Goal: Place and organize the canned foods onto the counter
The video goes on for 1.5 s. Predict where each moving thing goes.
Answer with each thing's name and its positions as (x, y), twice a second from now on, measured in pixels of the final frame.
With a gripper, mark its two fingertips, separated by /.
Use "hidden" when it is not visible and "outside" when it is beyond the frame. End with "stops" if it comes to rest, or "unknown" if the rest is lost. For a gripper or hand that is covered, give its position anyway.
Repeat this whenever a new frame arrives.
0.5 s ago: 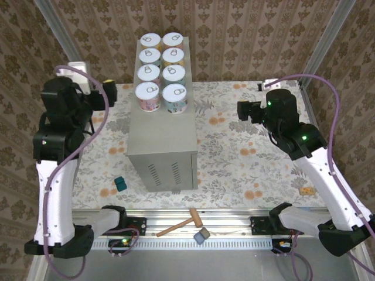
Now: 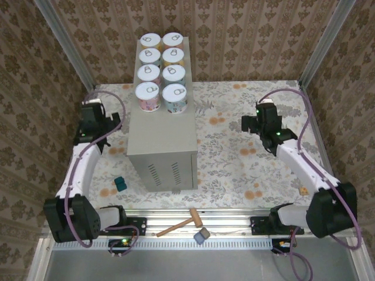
robot's left gripper: (90, 123)/(113, 117) (100, 139)/(121, 135) (108, 137)/(128, 134) (109, 134)/(129, 132)
robot's right gripper: (248, 119)/(271, 119) (248, 121)/(269, 122) (251, 130)/(272, 131) (252, 129)/(272, 130)

